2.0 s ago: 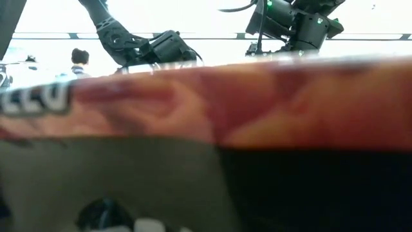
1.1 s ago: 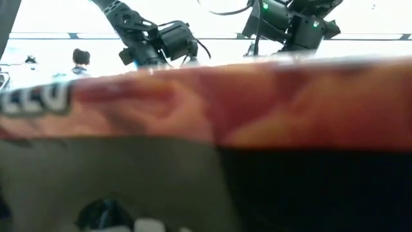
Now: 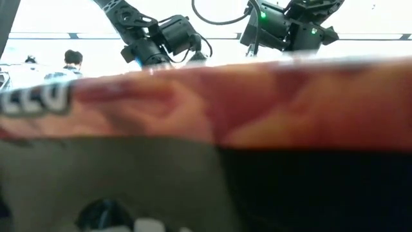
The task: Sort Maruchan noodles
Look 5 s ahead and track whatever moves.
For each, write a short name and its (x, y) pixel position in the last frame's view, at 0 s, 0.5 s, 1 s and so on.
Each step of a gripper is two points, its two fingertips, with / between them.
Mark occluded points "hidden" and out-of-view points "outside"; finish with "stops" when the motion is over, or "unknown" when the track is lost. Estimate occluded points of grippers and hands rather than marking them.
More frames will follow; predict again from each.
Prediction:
robot's left gripper: (191, 133)/(204, 121) (189, 130)/(202, 118) (187, 138)/(200, 127) (195, 148)/(208, 137) (208, 143)/(220, 131) (209, 142)/(220, 132) (211, 139)/(217, 133) (213, 128)/(219, 122) (214, 126)/(219, 120) (217, 124)/(222, 118) (216, 121)/(221, 113)
robot's right gripper: (261, 151)/(259, 148) (256, 133)/(255, 132) (256, 148)/(255, 144) (257, 150)/(255, 147) (259, 152)/(257, 148) (258, 152)/(256, 148) (263, 145)/(261, 142) (264, 121)/(261, 120) (265, 121)/(264, 120) (269, 145)/(267, 142) (270, 151)/(268, 147)

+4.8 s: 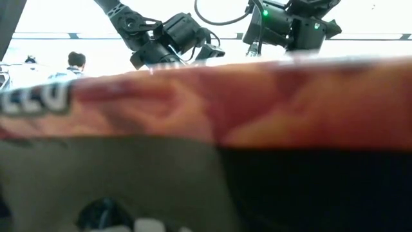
robot's left gripper: (218, 123)/(223, 116) (212, 123)/(222, 106) (198, 138)/(216, 117) (212, 148)/(230, 126) (226, 145)/(242, 123) (228, 138)/(237, 125) (230, 114)/(237, 102) (226, 90)/(230, 79) (214, 60)/(218, 56) (190, 86)/(192, 86) (184, 99)/(185, 99)
robot's right gripper: (270, 151)/(267, 147) (271, 152)/(268, 148) (270, 152)/(267, 148) (270, 152)/(268, 148) (271, 153)/(267, 148) (271, 150)/(267, 146) (272, 118)/(269, 118) (270, 87)/(267, 90) (273, 96)/(270, 98) (269, 89)/(269, 87) (268, 89)/(268, 87)

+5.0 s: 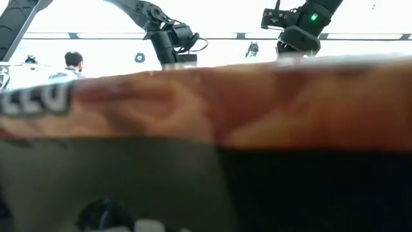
robot's left gripper: (184, 99)/(185, 99) (185, 100)/(183, 101) (187, 103)/(185, 103) (187, 115)/(185, 115) (189, 117)/(186, 117) (189, 97)/(188, 97) (170, 80)/(170, 76) (136, 81)/(139, 79) (127, 92)/(132, 92) (124, 103)/(130, 102) (111, 110)/(117, 109)
robot's right gripper: (268, 89)/(268, 87) (265, 87)/(265, 85) (265, 87)/(265, 85) (264, 86)/(264, 84) (263, 86)/(264, 84) (263, 86)/(264, 84) (263, 86)/(264, 84) (263, 86)/(263, 84) (262, 86)/(263, 84) (262, 86)/(263, 84) (246, 74)/(249, 74)

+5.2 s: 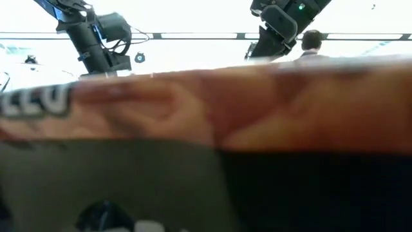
robot's left gripper: (118, 108)/(124, 107) (151, 88)/(156, 80) (168, 51)/(169, 34) (196, 66)/(200, 45) (200, 101)/(206, 81) (204, 109)/(211, 84) (214, 111)/(223, 79) (219, 131)/(230, 105) (239, 122)/(248, 90) (242, 118)/(250, 91) (230, 140)/(240, 114)
robot's right gripper: (246, 73)/(249, 74) (256, 72)/(259, 84) (290, 74)/(286, 94) (356, 118)/(340, 134) (360, 156)/(344, 164) (359, 163)/(344, 169) (360, 164)/(344, 170) (358, 165)/(341, 170) (343, 164)/(329, 168) (342, 164)/(327, 168) (334, 164)/(321, 167)

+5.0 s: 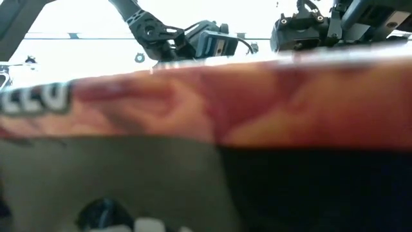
red noodle packet: hidden hidden hidden hidden hidden hidden hidden (73, 62) (48, 84) hidden hidden
yellow noodle packet: hidden hidden hidden hidden hidden hidden hidden (73, 62) (48, 84) hidden hidden
robot's left gripper: (230, 140)/(240, 114) (236, 139)/(247, 110) (238, 134)/(246, 114) (237, 121)/(243, 102) (229, 109)/(233, 94) (206, 75)/(207, 66) (132, 42)/(133, 34) (67, 61)/(64, 57) (53, 87)/(43, 86) (71, 108)/(62, 110) (83, 108)/(71, 111)
robot's right gripper: (334, 164)/(321, 167) (310, 162)/(300, 163) (296, 150)/(286, 152) (320, 136)/(309, 138) (317, 67)/(307, 80) (307, 56)/(299, 69) (301, 58)/(293, 70) stops

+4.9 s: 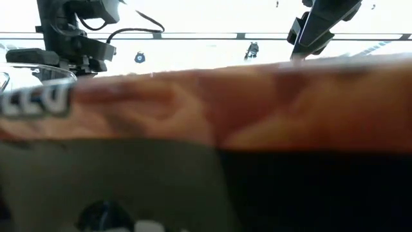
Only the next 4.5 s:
robot's left gripper: (81, 109)/(71, 111) (90, 104)/(79, 109) (101, 82)/(93, 86) (133, 44)/(135, 33) (89, 22)/outside outside outside outside outside outside

